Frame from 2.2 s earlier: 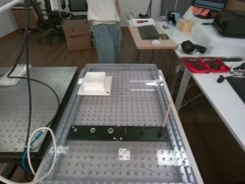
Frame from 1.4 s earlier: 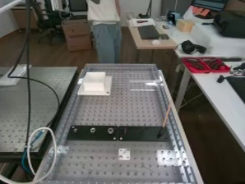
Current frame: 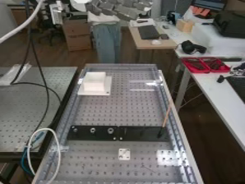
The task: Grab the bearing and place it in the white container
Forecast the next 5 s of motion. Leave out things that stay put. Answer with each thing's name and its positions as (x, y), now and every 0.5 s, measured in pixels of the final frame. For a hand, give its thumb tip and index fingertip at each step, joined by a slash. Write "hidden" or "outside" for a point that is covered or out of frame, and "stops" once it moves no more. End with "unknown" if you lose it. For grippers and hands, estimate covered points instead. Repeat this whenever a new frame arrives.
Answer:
five-fingered robot hand: (133, 5)/(150, 5) (130, 17)/(147, 19) (128, 30)/(144, 33) (124, 48)/(140, 55) (124, 84)/(135, 95) (118, 109)/(132, 123) (116, 118)/(132, 133) (116, 122)/(134, 138) (117, 123)/(135, 139) (118, 125)/(136, 140) (118, 126)/(137, 140)
human hand, black glove on the left: outside outside outside (116, 0)/(122, 1) (115, 7)/(122, 9) (115, 16)/(122, 19) (115, 20)/(122, 23) (115, 23)/(123, 26) stops

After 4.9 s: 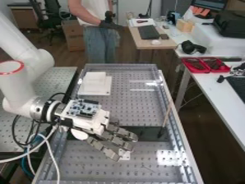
five-fingered robot hand: (118, 126)/(137, 140) (118, 125)/(137, 140) (118, 125)/(137, 140) (118, 126)/(138, 140) (119, 125)/(139, 139) (119, 125)/(139, 139) (119, 126)/(139, 139) (120, 126)/(140, 139) (120, 125)/(140, 139) (121, 118)/(143, 131) (116, 94)/(137, 102)
human hand, black glove on the left: (116, 25)/(124, 28) (116, 25)/(124, 28) (116, 25)/(124, 28) (116, 25)/(124, 28) (116, 25)/(124, 28) (117, 25)/(124, 28) (117, 25)/(124, 28) (117, 25)/(125, 28) (117, 25)/(125, 28) (118, 19)/(125, 21) (113, 9)/(119, 11)

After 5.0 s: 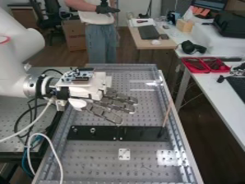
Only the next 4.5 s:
five-fingered robot hand: (116, 94)/(137, 102) (109, 75)/(127, 79) (103, 60)/(118, 61) (103, 62)/(117, 65) (103, 64)/(117, 68) (102, 67)/(116, 72) (102, 69)/(115, 75) (109, 41)/(124, 44) (123, 10)/(141, 11) (133, 13)/(153, 19)
human hand, black glove on the left: (113, 9)/(119, 11) (109, 5)/(115, 7) (106, 3)/(112, 4) (106, 2)/(113, 3) (107, 1)/(113, 2) (107, 1)/(114, 2) (108, 0)/(114, 1) outside outside outside
human hand, bare on the right: outside outside (114, 36)/(116, 40) (115, 35)/(117, 39) (115, 34)/(118, 38) (116, 33)/(119, 38) (117, 33)/(120, 37) (141, 33)/(149, 33) (140, 33)/(148, 32) outside

